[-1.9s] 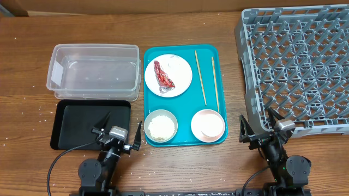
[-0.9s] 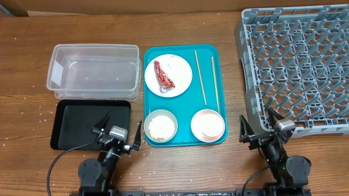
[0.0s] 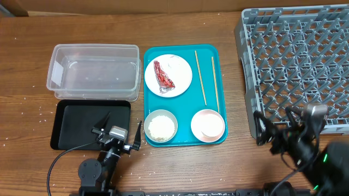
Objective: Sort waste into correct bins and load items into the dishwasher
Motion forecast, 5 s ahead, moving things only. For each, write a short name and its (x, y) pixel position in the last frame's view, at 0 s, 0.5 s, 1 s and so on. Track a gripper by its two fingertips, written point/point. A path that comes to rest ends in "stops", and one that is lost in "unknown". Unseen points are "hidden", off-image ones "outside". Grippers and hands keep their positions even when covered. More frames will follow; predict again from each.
white cup: (210, 125) (210, 125) (210, 125) (213, 117) (214, 115) (213, 119) (213, 121) (214, 121) (214, 122) (215, 122) (212, 116)
robot's left gripper: (112, 112)/(140, 122) (112, 112)/(140, 122) (112, 112)/(140, 122) (112, 112)/(140, 122) (112, 112)/(140, 122) (112, 112)/(140, 122) (114, 107)/(141, 121) (130, 103)/(150, 115) (195, 103)/(212, 106) (193, 115)/(211, 117) (201, 118)/(202, 119)
robot's right gripper: (255, 112)/(285, 107) (239, 84)/(259, 88) (215, 121)/(231, 123) (224, 128)/(224, 128) (232, 97)/(232, 97) (226, 122)/(227, 122) (217, 122)/(231, 124) (214, 106)/(233, 109) (233, 98)/(249, 107) (236, 102)/(252, 111) (236, 104)/(253, 113)

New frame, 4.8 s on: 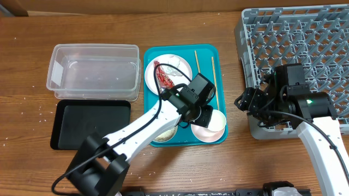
white cup: (215, 121) (209, 108) (194, 84) (193, 85) (229, 81) (287, 90) (282, 107) (280, 111) (274, 116) (271, 117) (270, 117)
robot's left gripper: (198, 117)/(209, 119) (198, 107)/(198, 107) (186, 83)/(186, 83) (188, 85)/(188, 85) (187, 88)/(189, 83) (182, 92)/(190, 86) (181, 95)/(190, 88) (178, 98)/(189, 91) (178, 98)/(189, 91) (178, 99)/(189, 92) (168, 106)/(182, 101)
robot's right gripper: (236, 103)/(253, 112) (235, 102)/(252, 111) (209, 92)/(218, 87) (200, 93)/(203, 86) (236, 83)/(244, 87) (288, 89)/(304, 100) (281, 102)/(297, 113) (280, 102)/(295, 113) (272, 104)/(291, 117) (267, 92)/(284, 105) (218, 92)/(235, 96)

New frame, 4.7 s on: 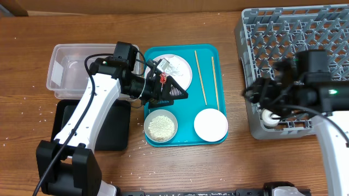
red wrapper: (163, 77) (163, 77) (163, 77) (163, 77) (163, 77) (162, 76) (142, 71) (123, 66) (123, 71) stops
robot's left gripper: (174, 103)/(187, 96) (160, 109)/(176, 105) (121, 100)/(148, 97) (118, 103)/(144, 99) (140, 78)/(162, 76) (157, 84)/(173, 81) (163, 87)/(164, 87) (119, 66)/(120, 65) (133, 55)/(152, 50) (166, 70)/(179, 71) (159, 70)/(159, 70)
robot's right gripper: (242, 94)/(258, 102) (208, 92)/(225, 94) (209, 85)/(226, 86) (206, 91)/(222, 90) (211, 78)/(233, 80) (226, 78)/(252, 83) (225, 81)/(251, 87) stops

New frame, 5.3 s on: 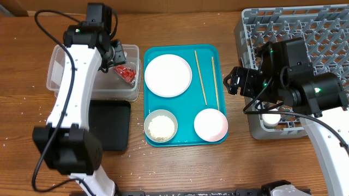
grey bowl: (161, 126) (161, 126) (161, 126) (157, 122) (141, 110) (124, 116) (111, 118) (106, 112) (101, 108) (102, 110) (129, 118)
white rice: (161, 128) (161, 128) (161, 128) (157, 125) (140, 113) (116, 125) (102, 132) stops
robot's left gripper: (104, 65)/(120, 60) (139, 86)/(166, 86) (170, 126)/(182, 127) (174, 130)/(174, 130) (146, 106)/(146, 106) (115, 110)/(115, 110) (109, 111)/(109, 110) (99, 109)/(99, 109) (95, 105)/(95, 105) (95, 106)/(95, 106) (140, 117)/(140, 117)

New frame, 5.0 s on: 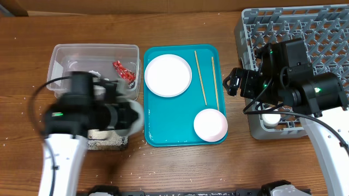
grey bowl: (129, 118) hidden hidden (164, 116) stops
wooden chopstick: (201, 78) (201, 78) (201, 78) (201, 78) (201, 78) (201, 77) (214, 68) (246, 47) (259, 44) (260, 52) (261, 58)
robot's left gripper: (140, 117)/(140, 117) (177, 120)/(177, 120) (164, 119)/(179, 122) (114, 91)/(142, 86) (83, 114)/(119, 103) (87, 111)/(123, 101) (90, 115)/(126, 105) (86, 112)/(122, 101) (73, 119)/(110, 107) stops
robot's right gripper: (225, 84)/(252, 90) (224, 83)/(252, 90) (224, 83)/(252, 89) (212, 82)/(234, 81) (203, 84)/(215, 82) (205, 93)/(206, 93) (211, 77)/(211, 77) (264, 57)/(264, 57) (258, 69)/(271, 68) (230, 71)/(235, 70) (210, 81)/(222, 80)

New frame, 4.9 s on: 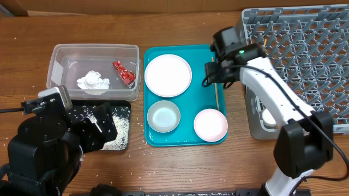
wooden chopstick: (215, 84) (216, 81) (233, 62) (259, 43) (256, 57) hidden hidden hidden hidden hidden hidden
small pink plate: (210, 125) (210, 125) (210, 125) (210, 125) (210, 125) (210, 125) (210, 118) (236, 99) (268, 78) (300, 58) (288, 61)
robot's right gripper: (209, 77)/(223, 76) (215, 94)/(216, 93) (230, 71)/(230, 71) (261, 58)/(261, 58) (241, 65)/(256, 63) (222, 96)/(235, 96) (226, 119)/(229, 119) (233, 92)/(234, 92) (297, 56)/(298, 56) (314, 61)/(314, 61) (289, 72)/(290, 72)

